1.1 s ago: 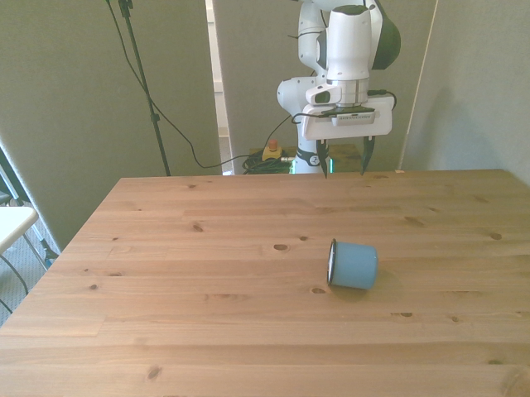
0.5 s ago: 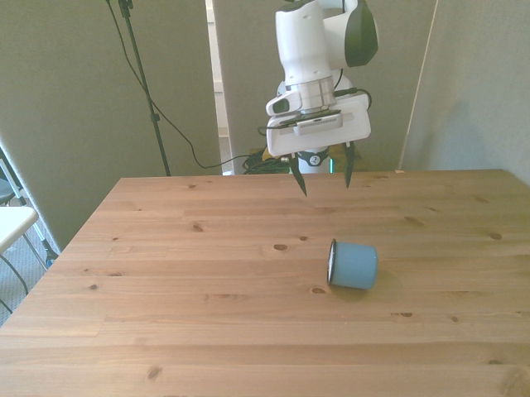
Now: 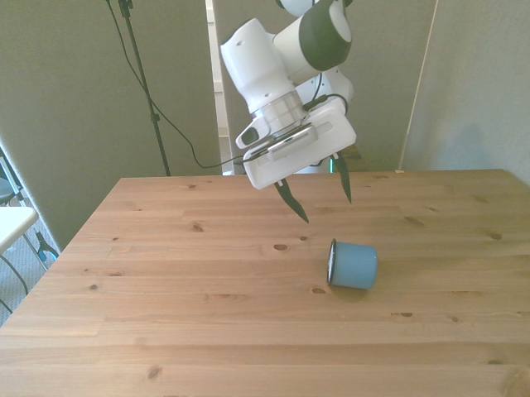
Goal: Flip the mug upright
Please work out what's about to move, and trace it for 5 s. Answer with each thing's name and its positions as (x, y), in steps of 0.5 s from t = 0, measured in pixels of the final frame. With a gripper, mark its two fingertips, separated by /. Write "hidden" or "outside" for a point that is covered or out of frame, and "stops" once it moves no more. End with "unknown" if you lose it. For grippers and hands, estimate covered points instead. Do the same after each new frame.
blue enamel mug: (353, 265) (353, 265) (353, 265) (353, 265) (353, 265) (356, 265) (363, 264) (366, 260) (365, 248) (351, 245) (334, 261)
gripper: (307, 218)/(346, 201) (306, 251)/(341, 229) (321, 262)/(356, 239) (343, 265)/(377, 239) (348, 265)/(381, 239) (355, 261)/(384, 236) (364, 254)/(378, 242) (373, 247)/(376, 244) (376, 228)/(376, 228) (369, 243)/(369, 243) (355, 258)/(355, 258)

